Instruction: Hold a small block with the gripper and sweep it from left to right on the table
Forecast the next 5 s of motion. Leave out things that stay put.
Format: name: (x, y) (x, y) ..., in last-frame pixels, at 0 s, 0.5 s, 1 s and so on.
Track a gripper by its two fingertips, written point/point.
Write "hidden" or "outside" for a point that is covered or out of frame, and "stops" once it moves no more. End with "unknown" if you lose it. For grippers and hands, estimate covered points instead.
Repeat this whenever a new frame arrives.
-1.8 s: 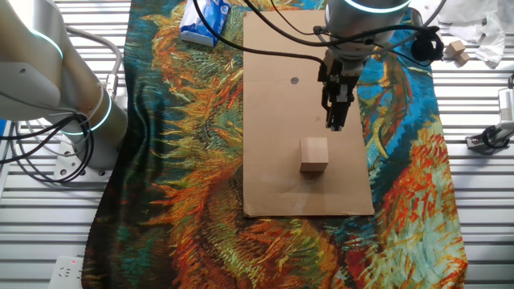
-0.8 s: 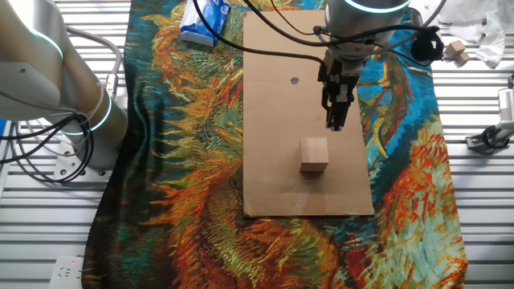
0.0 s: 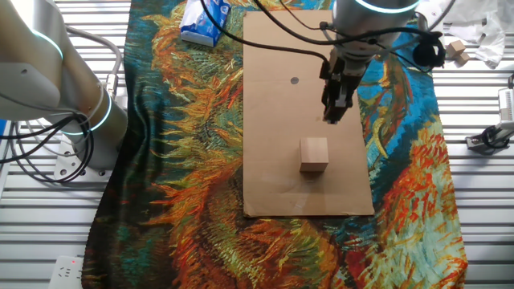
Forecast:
gripper: (328, 93)/(327, 119) (326, 103)/(326, 110) (326, 107)/(326, 107) (324, 113)/(324, 113) (310, 130)/(310, 130) (311, 138)/(311, 138) (316, 146)/(316, 146) (323, 149)/(323, 149) stops

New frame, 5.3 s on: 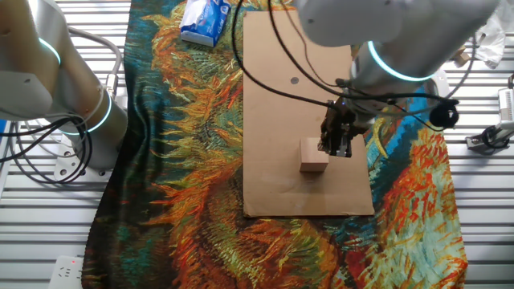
gripper: (322, 149)/(322, 149) (323, 150)/(323, 150) (322, 151)/(322, 151) (322, 151)/(322, 151) (323, 149)/(323, 154) (323, 140)/(323, 162) (323, 135)/(323, 167) (324, 135)/(323, 167) (324, 134)/(323, 165) (321, 136)/(320, 167) (319, 141)/(318, 164)

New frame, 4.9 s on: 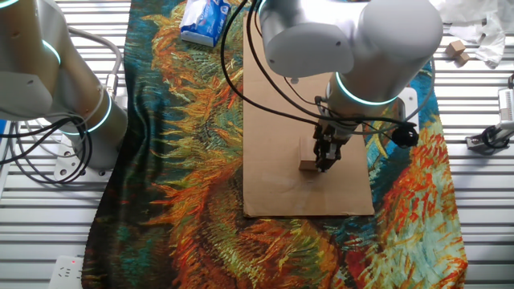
light wooden block: (313, 153) (312, 153) (312, 153) (312, 153) (312, 152) (312, 151) (312, 151) (312, 151) (312, 151) (313, 146) (315, 137)
gripper: (319, 139)/(318, 166) (319, 141)/(318, 164) (319, 141)/(318, 164) (318, 142)/(317, 165) (318, 138)/(317, 169) (317, 142)/(315, 167) (317, 142)/(315, 166) (317, 142)/(315, 166) (317, 142)/(315, 166) (316, 140)/(315, 162) (319, 133)/(316, 153)

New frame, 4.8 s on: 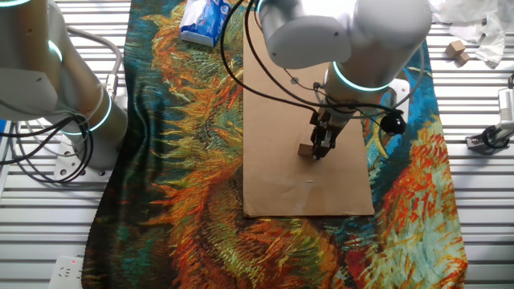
light wooden block: (313, 139) (317, 134) (318, 130) (320, 127) (321, 126) (321, 125) (323, 124) (328, 120) (331, 115) stops
gripper: (319, 133)/(315, 154) (323, 127)/(319, 147) (325, 122)/(321, 142) (325, 121)/(321, 141) (325, 121)/(322, 141) (327, 119)/(323, 139) (329, 116)/(325, 136) (332, 114)/(329, 133) (337, 107)/(333, 127) stops

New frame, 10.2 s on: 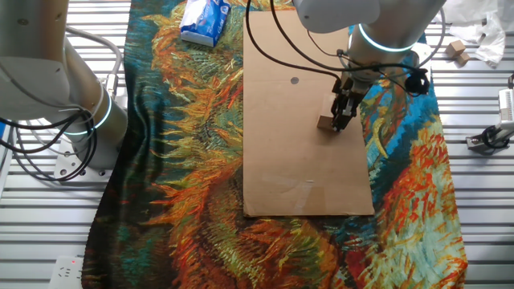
light wooden block: (333, 113) (332, 112) (332, 112) (332, 112) (332, 112) (332, 113) (331, 119) (331, 121) (333, 125) stops
gripper: (337, 106)/(335, 127) (337, 107)/(334, 126) (338, 102)/(335, 129) (340, 97)/(336, 130) (343, 92)/(340, 126) (341, 96)/(341, 123) (340, 103)/(340, 117) (341, 107)/(341, 114) stops

